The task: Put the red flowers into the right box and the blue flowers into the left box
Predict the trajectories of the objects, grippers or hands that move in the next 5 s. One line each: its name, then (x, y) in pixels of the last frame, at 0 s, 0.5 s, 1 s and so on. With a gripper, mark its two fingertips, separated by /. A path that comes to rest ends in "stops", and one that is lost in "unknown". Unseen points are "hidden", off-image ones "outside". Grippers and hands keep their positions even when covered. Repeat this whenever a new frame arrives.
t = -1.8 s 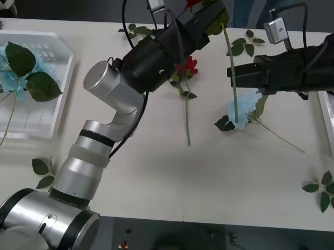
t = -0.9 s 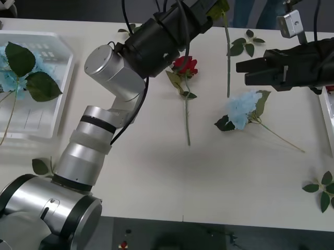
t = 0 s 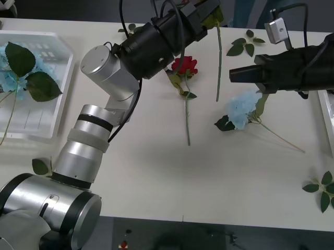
red rose: (213, 27) (218, 32) (224, 41) (226, 45) (224, 45) (249, 41) (313, 32) hidden hidden hidden hidden
robot's left gripper: outside outside (239, 15)/(239, 15) (236, 14)/(236, 15) (238, 15)/(231, 15) (124, 80)/(124, 75) (139, 69)/(129, 70) (179, 76)/(164, 78) (198, 89)/(181, 88) (202, 107)/(186, 103) (196, 114)/(181, 109)
robot's right gripper: (230, 75)/(229, 74) (220, 90)/(217, 80) (211, 92)/(210, 85) (211, 88)/(211, 88) (211, 87)/(211, 87) (222, 78)/(222, 78) (299, 64)/(299, 64) outside outside outside outside

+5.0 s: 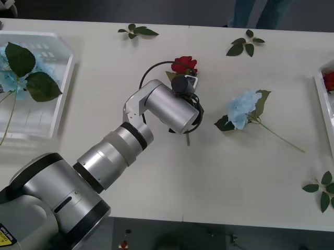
red rose: (184, 91) (184, 91) (184, 92) (183, 91) (181, 93) (166, 108) (148, 127) (149, 129) stops
blue hydrangea: (252, 117) (252, 117) (252, 117) (252, 117) (252, 117) (252, 117) (252, 117) (252, 117) (252, 117) (250, 116) (244, 109)
robot's left gripper: (196, 114)/(181, 109) (193, 115)/(178, 111) (189, 114)/(178, 111) (190, 117)/(176, 113) (182, 115)/(182, 115) (151, 134)/(151, 134) (137, 156)/(133, 154) (152, 139)/(128, 128) (171, 120)/(147, 111) (168, 124)/(145, 116) (157, 120)/(153, 118)
robot's right gripper: outside (324, 84)/outside (287, 107)/(296, 92) (271, 122)/(282, 101) (253, 128)/(263, 105) (251, 124)/(262, 104) (257, 115)/(268, 98) (259, 126)/(271, 105) (255, 128)/(265, 110) (259, 124)/(259, 124) (246, 122)/(246, 122)

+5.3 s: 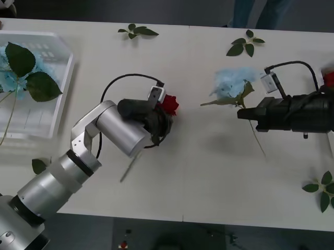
red rose: (153, 128) (163, 106) (164, 70) (171, 45) (186, 38) (190, 41) (202, 34) (218, 28) (217, 32) stops
blue hydrangea: (236, 100) (236, 82) (241, 59) (252, 70) (260, 103) (258, 120) (257, 123) stops
robot's left gripper: (162, 119)/(162, 119) (166, 101)/(165, 101) (175, 59)/(175, 59) (161, 21)/(161, 21) (195, 14)/(195, 14) (198, 26)/(197, 26) (211, 12)/(211, 12) outside (221, 3)/(221, 3) stops
robot's right gripper: (237, 113)/(238, 113) (232, 96)/(232, 96) (233, 74)/(233, 74) (247, 87)/(247, 87) (263, 112)/(268, 108) (252, 108)/(263, 100) (252, 96)/(252, 88) (240, 99)/(234, 89) (222, 99)/(217, 90) (204, 104)/(203, 93) (195, 100)/(196, 96)

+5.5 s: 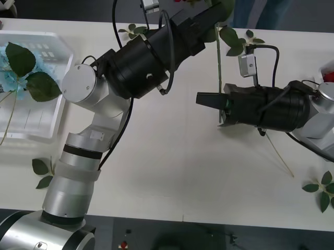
red rose: (215, 31) (268, 25) (320, 18) (333, 37) hidden hidden hidden hidden hidden hidden hidden
blue hydrangea: (257, 123) (257, 123) (257, 123) (257, 123) (257, 123) (257, 123) (257, 123) (257, 123) (257, 123) (257, 123) (250, 115)
robot's left gripper: (223, 4)/(219, 7) (185, 19)/(183, 22) (124, 67)/(121, 59) (140, 84)/(134, 70) (158, 104)/(156, 93) (160, 98)/(157, 87) (152, 86)/(150, 75) stops
robot's right gripper: (196, 96)/(196, 96) (208, 88)/(208, 88) (302, 69)/(302, 69) outside outside outside (328, 116)/outside (278, 135)/(292, 116) (262, 139)/(276, 122) (253, 136)/(260, 128) (254, 130)/(254, 129)

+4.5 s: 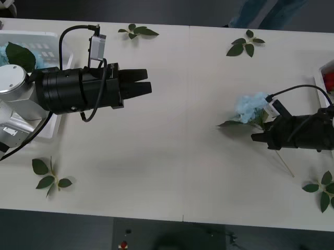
blue hydrangea: (257, 123) (250, 115) (241, 82) (217, 44) (184, 33) (177, 32) (156, 31) (129, 30) (74, 31) (38, 33) hidden
robot's left gripper: (150, 86)/(147, 74) (150, 86)/(147, 74) (154, 88)/(150, 72) (188, 92)/(183, 77) (214, 98)/(204, 80) (211, 93)/(206, 85) (205, 88)/(205, 88) (164, 79)/(164, 79) (103, 76)/(103, 76) (53, 76)/(53, 76) outside
robot's right gripper: (253, 136)/(260, 128) (254, 130)/(254, 129) (239, 92)/(240, 92) (213, 50)/(213, 50) (177, 41)/(177, 40) (172, 42)/(172, 42) (171, 42)/(173, 41) (171, 40)/(186, 33) (258, 50)/(272, 45) (313, 47)/(306, 46) (327, 82)/(311, 68)

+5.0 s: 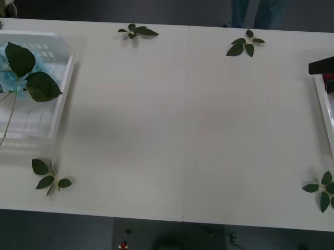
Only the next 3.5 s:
robot's left gripper: outside outside outside (71, 79)/(55, 76) (100, 91)/(95, 75) (114, 101)/(115, 77) (116, 106)/(118, 81) (116, 108)/(118, 82)
robot's right gripper: (327, 82)/(311, 68) (315, 107)/(301, 88) (295, 109)/(289, 88) stops

